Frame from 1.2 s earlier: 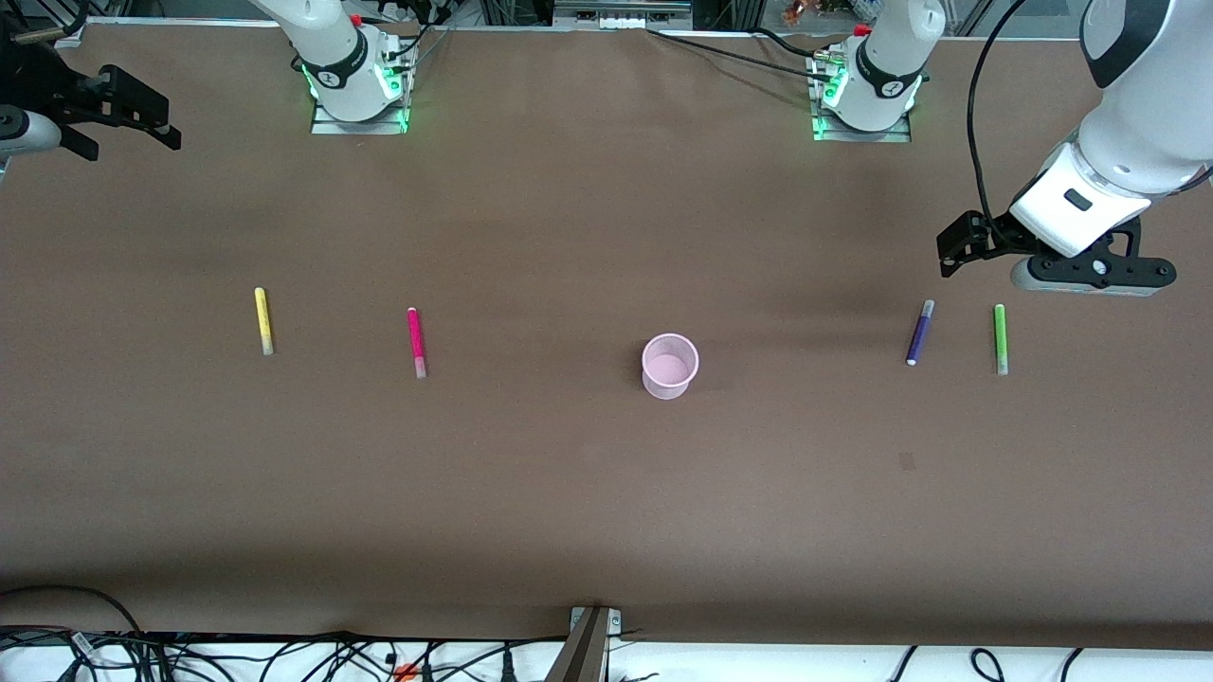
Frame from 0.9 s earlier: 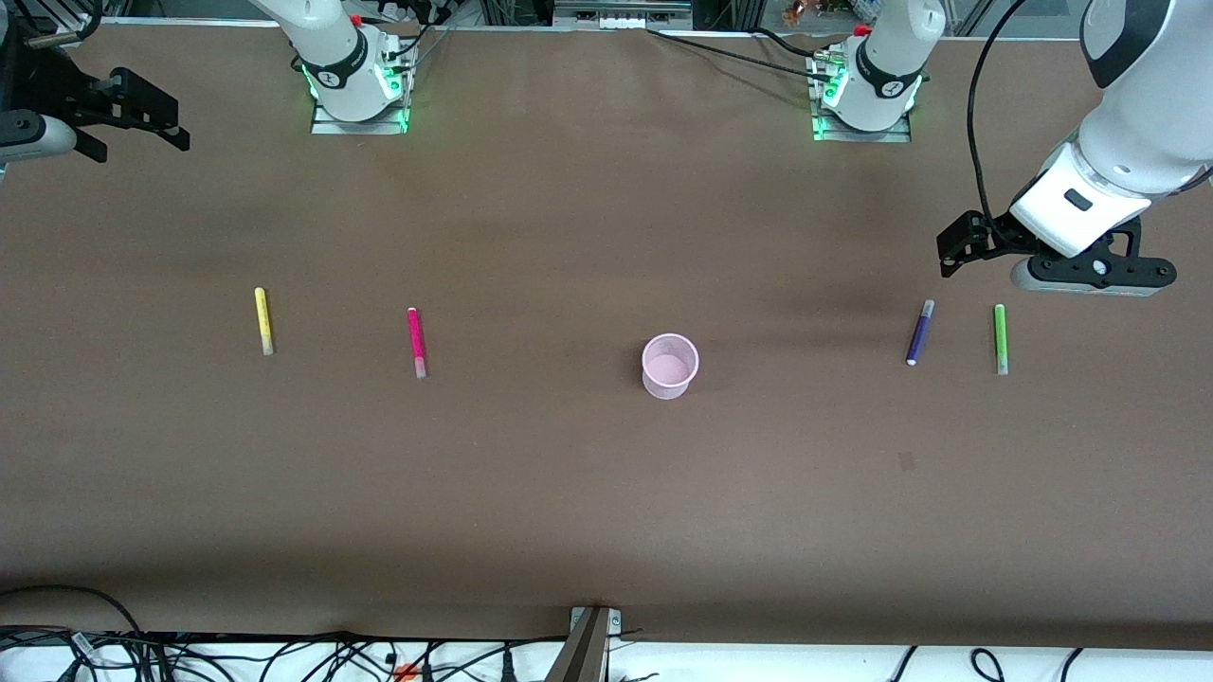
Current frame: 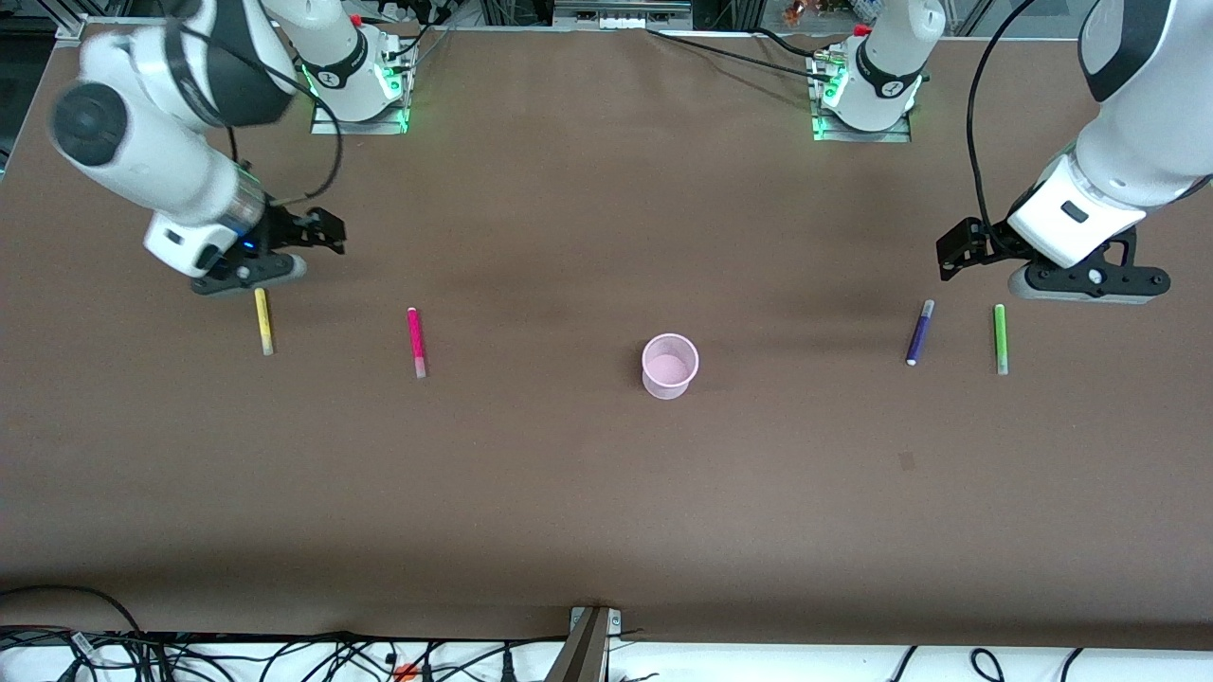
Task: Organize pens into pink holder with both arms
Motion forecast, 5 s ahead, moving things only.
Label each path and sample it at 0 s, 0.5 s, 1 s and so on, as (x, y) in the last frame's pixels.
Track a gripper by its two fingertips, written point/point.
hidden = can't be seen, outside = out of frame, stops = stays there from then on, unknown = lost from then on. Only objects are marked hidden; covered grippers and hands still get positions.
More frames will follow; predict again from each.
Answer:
pink pen: (417, 343) (417, 343) (417, 343) (420, 343) (424, 339) (459, 320) (549, 315) (658, 335) (689, 335) (689, 351) (675, 360)
robot's left gripper: (944, 272)/(1017, 276) (928, 301)/(991, 305) (903, 344)/(956, 355) (887, 346)/(935, 362) (894, 349)/(930, 362) (896, 352)/(921, 362) (904, 356)/(913, 359) (903, 356)/(913, 359) (912, 353)/(921, 356) (907, 349)/(915, 354) (896, 345)/(901, 353)
robot's right gripper: (282, 264)/(340, 251) (345, 314)/(394, 302) (375, 323)/(419, 312) (401, 328)/(429, 320) (410, 322)/(419, 320) (454, 292)/(463, 293) (560, 280)/(567, 287) (672, 314)/(674, 325) (711, 316)/(713, 326) (702, 328)/(705, 339) (663, 337)/(677, 379)

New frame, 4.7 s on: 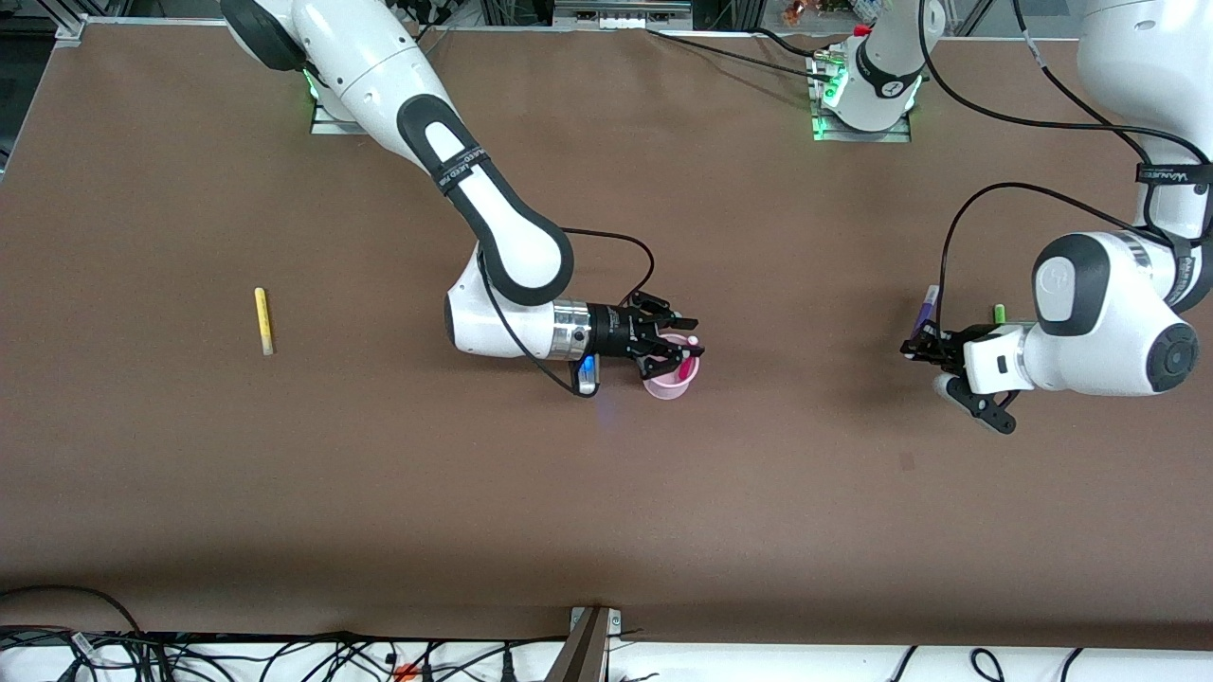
purple pen: (923, 316) (890, 323) (815, 315) (761, 335) (707, 355) (665, 371) stops
robot's left gripper: (904, 347)/(912, 352) (880, 345)/(885, 353) (801, 331)/(803, 341) (717, 359)/(718, 372) (658, 368)/(659, 381) (647, 365)/(648, 376) (645, 358)/(646, 373) (659, 333)/(664, 392) (767, 326)/(780, 388) (825, 293)/(859, 353) (925, 318)/(986, 362)
robot's right gripper: (697, 326)/(702, 350) (623, 360)/(640, 404) (488, 394)/(525, 422) (342, 371)/(396, 383) (209, 263)/(277, 264) (154, 211)/(227, 210) (153, 213)/(226, 215) (150, 219)/(224, 222) (145, 226)/(219, 229) stops

